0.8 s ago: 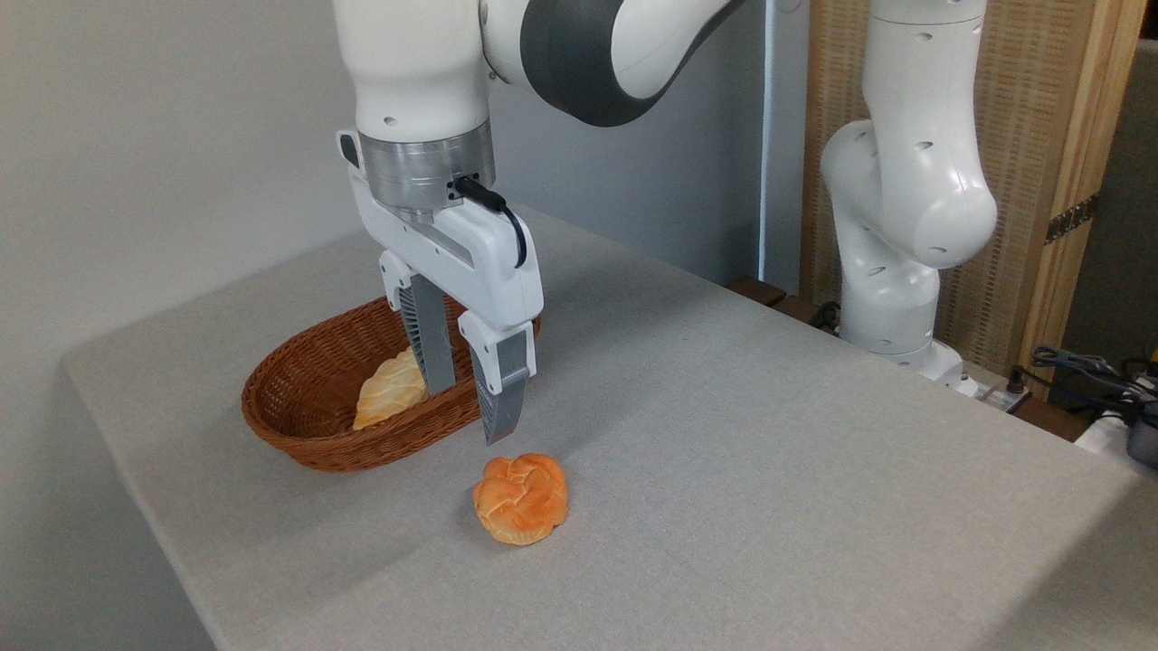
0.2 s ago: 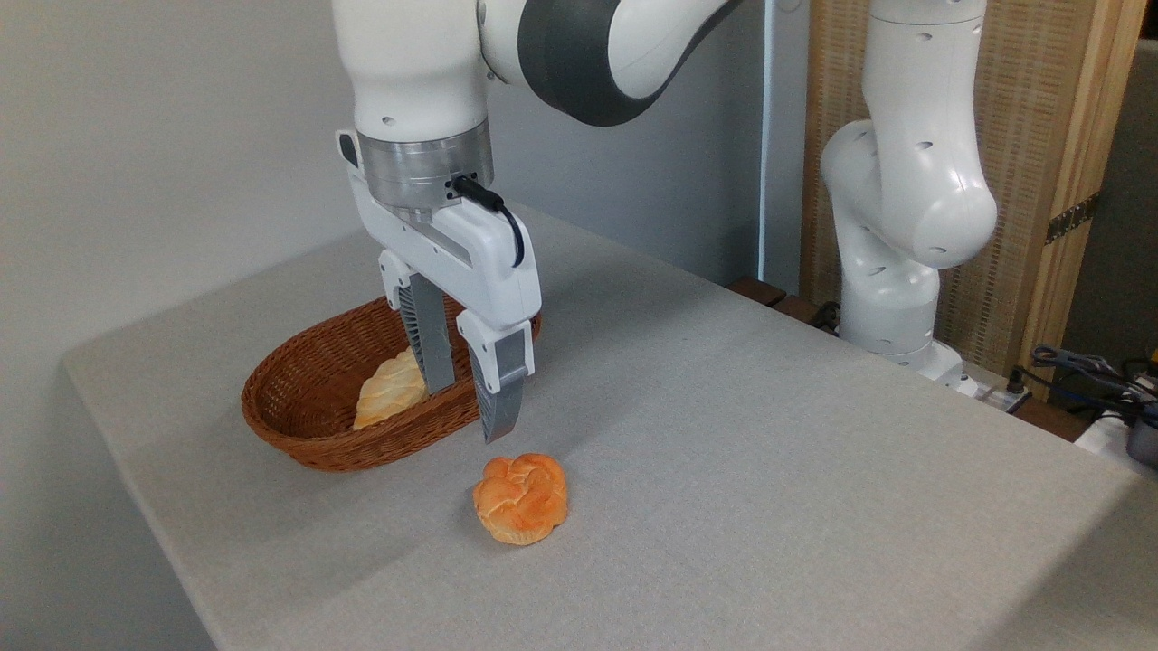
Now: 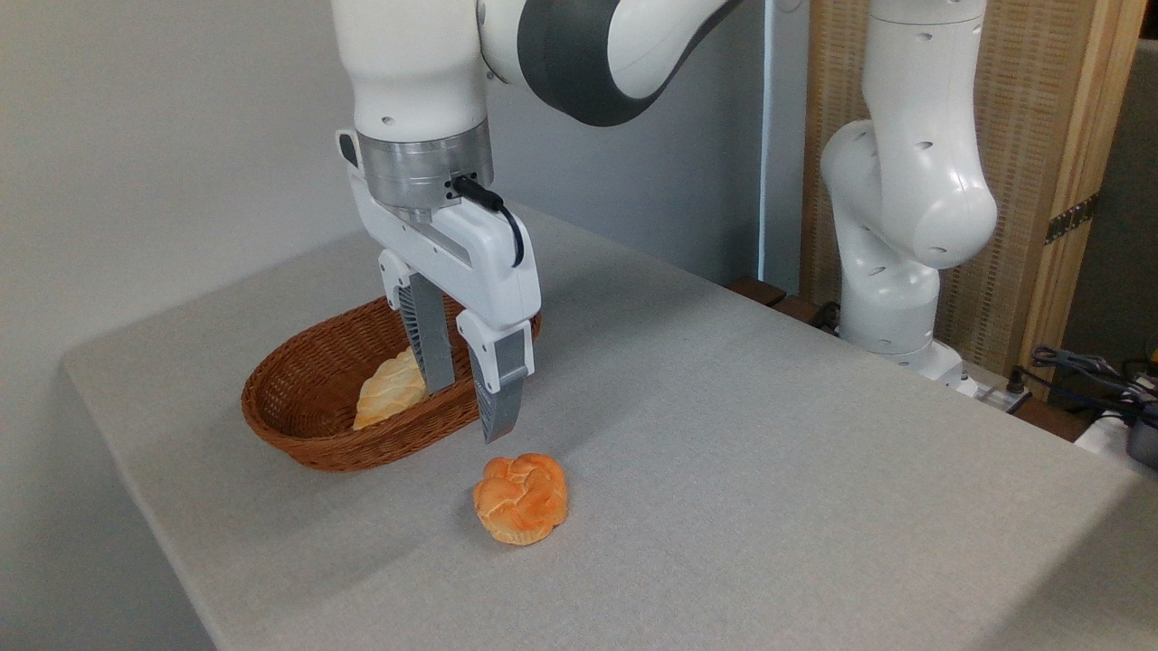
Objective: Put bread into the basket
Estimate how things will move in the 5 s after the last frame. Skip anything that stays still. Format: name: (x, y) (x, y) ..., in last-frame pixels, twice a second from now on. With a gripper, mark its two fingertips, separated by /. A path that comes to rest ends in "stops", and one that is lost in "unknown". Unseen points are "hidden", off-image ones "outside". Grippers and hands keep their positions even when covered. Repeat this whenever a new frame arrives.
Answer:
round orange bread roll: (521, 499) (521, 499) (521, 499) (521, 499) (521, 499) (519, 498) (516, 496) (493, 480) (431, 422) (394, 377) (389, 367)
white gripper with grey fingers: (438, 391)/(494, 439) (458, 393)/(515, 440) (477, 402)/(535, 449) (487, 440)/(544, 488) (484, 467)/(539, 516) (498, 472)/(549, 519) (508, 476)/(556, 519) (492, 460)/(533, 498) (437, 403)/(474, 441) (400, 359)/(437, 396) (387, 345)/(432, 389)

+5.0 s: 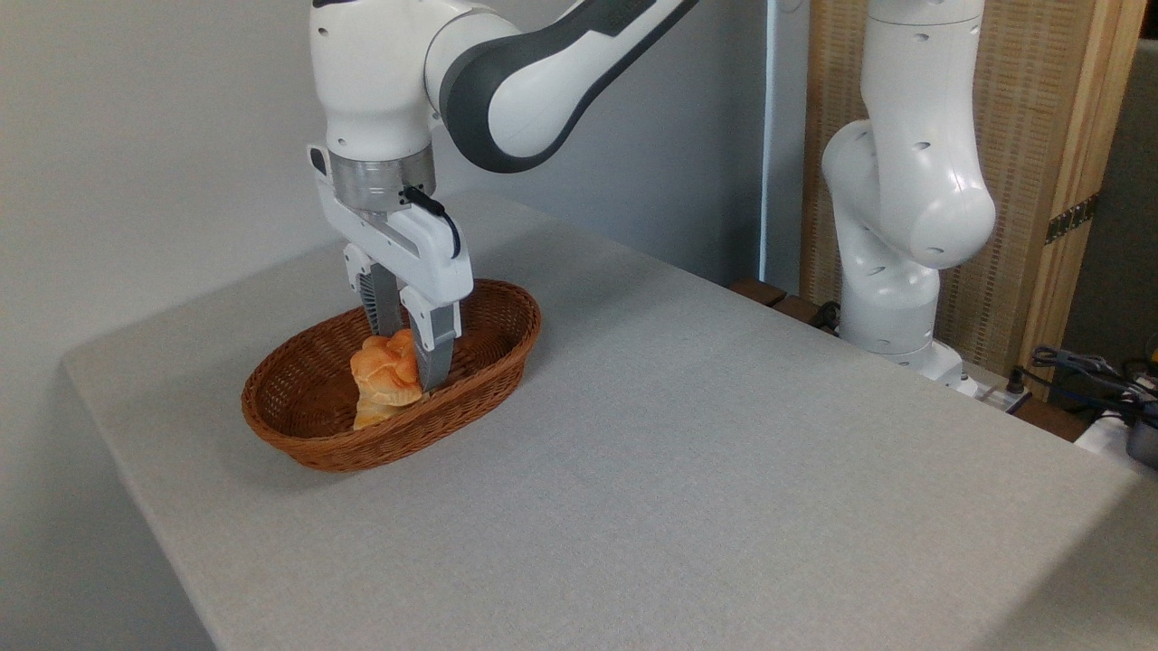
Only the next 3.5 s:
white gripper with grey fingers: (387, 345)/(432, 389) (384, 345)/(432, 391) (378, 354)/(431, 394) (365, 382)/(431, 429) (397, 406)/(460, 456) (424, 426)/(485, 478) (436, 432)/(496, 483) (433, 431)/(494, 481)

